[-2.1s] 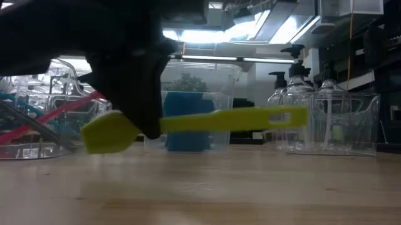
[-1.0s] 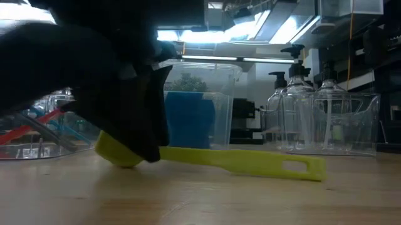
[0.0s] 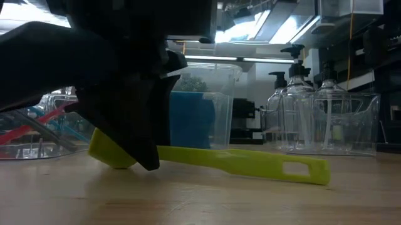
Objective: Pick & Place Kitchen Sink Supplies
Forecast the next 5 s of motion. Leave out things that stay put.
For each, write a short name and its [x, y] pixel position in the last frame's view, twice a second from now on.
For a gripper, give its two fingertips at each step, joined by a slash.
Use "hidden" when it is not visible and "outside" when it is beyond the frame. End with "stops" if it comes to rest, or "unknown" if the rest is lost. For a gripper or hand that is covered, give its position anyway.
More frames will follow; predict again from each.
yellow-green dish brush: [209, 159] [216, 124] [227, 129] [221, 147] [214, 158] [209, 162] [204, 163] [195, 164] [191, 163] [185, 166] [183, 167]
black robot gripper: [154, 169]/[165, 151] [184, 131]/[185, 126] [192, 136]/[195, 128] [182, 150]/[186, 142] [175, 160]/[182, 148] [172, 165]/[181, 148] [159, 167]/[169, 150] [142, 169]/[155, 150] [139, 159]/[153, 142] [135, 153]/[150, 137] [133, 143]/[149, 128]

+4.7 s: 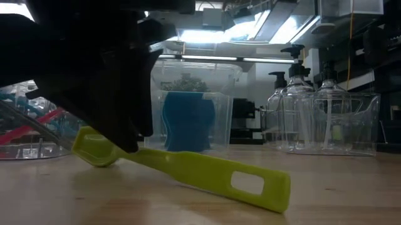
black robot gripper: [132, 151]/[148, 136] [133, 137]/[149, 124] [141, 127]/[159, 116] [161, 125]/[180, 117] [207, 111]/[237, 91] [305, 73]/[326, 47] [229, 105]/[262, 89] [218, 116]/[247, 103] [207, 126]/[233, 117] [200, 128]/[225, 120] [169, 109]/[194, 104]

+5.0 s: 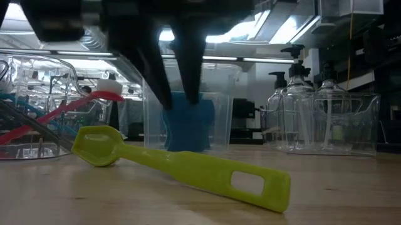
yellow-green dish brush: [183, 167] [183, 167] [183, 167] [183, 167] [178, 170] [180, 172] [152, 144] [168, 65] [182, 2] hidden hidden
black robot gripper: [169, 109]/[194, 104] [123, 92]/[154, 89] [118, 124]/[165, 120] [107, 156]/[170, 148] [103, 173]/[145, 168] [140, 171]/[160, 166] [171, 129]/[190, 137] [232, 76]/[248, 71] outside outside outside

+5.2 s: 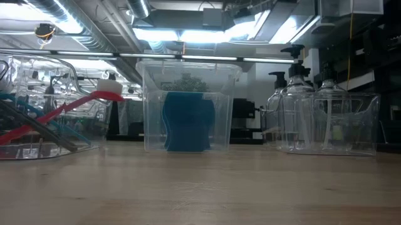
yellow-green dish brush: hidden hidden hidden hidden [4, 21] [11, 29] [17, 55] [23, 82] [29, 97] [32, 102] [36, 103]
black robot gripper: outside outside outside outside [34, 21]/[41, 22] [36, 36]/[43, 39] [32, 64]/[40, 63] [33, 83]/[43, 85] [49, 95]/[66, 92] [59, 100]/[80, 92] [63, 99]/[83, 92]

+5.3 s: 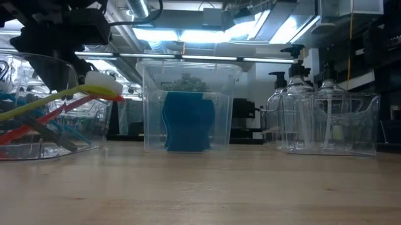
black robot gripper: [65, 99]/[84, 92] [53, 95]/[76, 89] [41, 92]/[68, 86] [28, 89]/[60, 84] [31, 100]/[46, 97] [33, 106]/[38, 104] outside outside [85, 3]/[90, 1] [100, 15]/[103, 12] [108, 38]/[111, 35]

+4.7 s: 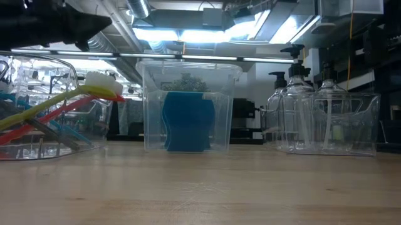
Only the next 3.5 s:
black robot gripper: [110, 22]/[112, 19] [107, 48]/[110, 46] [105, 74]/[109, 72] [104, 79]/[108, 77] stops

